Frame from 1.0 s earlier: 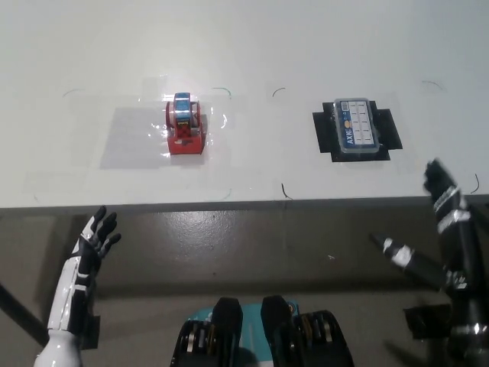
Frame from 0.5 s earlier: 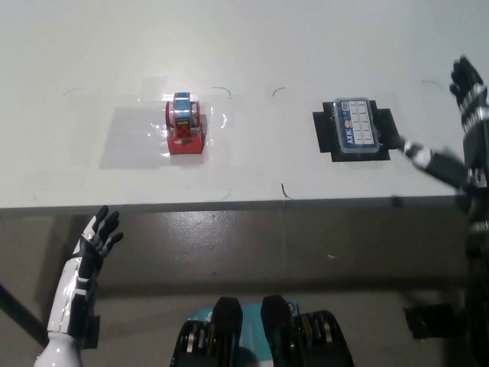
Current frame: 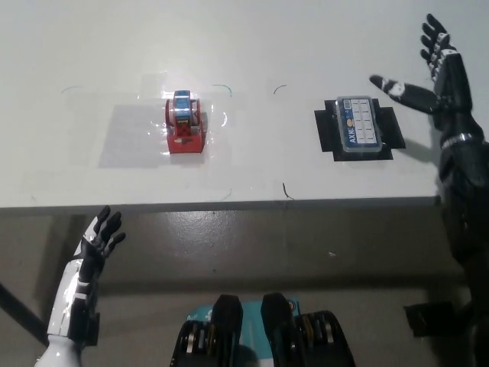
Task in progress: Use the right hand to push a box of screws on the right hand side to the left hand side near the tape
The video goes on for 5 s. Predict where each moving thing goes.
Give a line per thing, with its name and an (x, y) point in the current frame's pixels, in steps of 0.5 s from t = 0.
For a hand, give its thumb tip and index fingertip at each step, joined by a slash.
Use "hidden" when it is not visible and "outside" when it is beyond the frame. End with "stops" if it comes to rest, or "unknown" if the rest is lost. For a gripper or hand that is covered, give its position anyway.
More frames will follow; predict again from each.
clear plastic box of screws: (357, 125) (357, 125) (357, 125) (354, 125) (318, 130) (294, 134) (275, 138) (252, 145) (240, 147) (233, 149) (226, 150)
left robot hand: (90, 257)/(107, 206) (91, 258)/(109, 205) (89, 255)/(108, 203) (87, 254)/(106, 200) (85, 253)/(104, 200) (84, 253)/(103, 200) (84, 253)/(102, 199) (82, 250)/(102, 195) (80, 247)/(100, 191) (79, 244)/(100, 187) (79, 242)/(99, 183)
right robot hand: (371, 78)/(429, 15) (364, 76)/(416, 40) (363, 102)/(411, 79) (339, 102)/(388, 82) (313, 99)/(355, 88) (298, 96)/(333, 93) (281, 100)/(314, 96) (242, 118)/(280, 98) (226, 121)/(267, 99) (235, 107)/(271, 104) (241, 98)/(270, 108)

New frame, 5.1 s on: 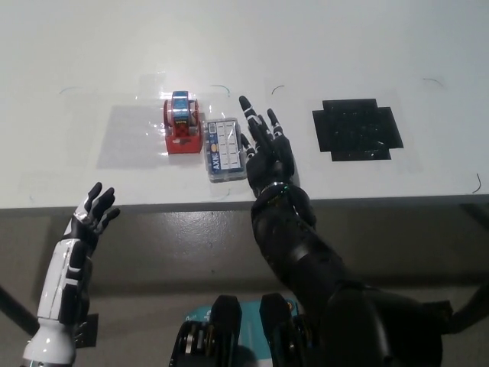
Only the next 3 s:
left robot hand: (79, 242)/(99, 183) (76, 238)/(98, 180) (75, 238)/(97, 180) (74, 236)/(97, 178) (68, 226)/(90, 168) (64, 226)/(84, 168) (67, 242)/(85, 187)
right robot hand: (241, 96)/(270, 109) (240, 93)/(284, 90) (331, 62)/(392, 38) (413, 138)/(481, 100) (423, 269)/(475, 205) (371, 297)/(419, 225) (348, 284)/(392, 211)

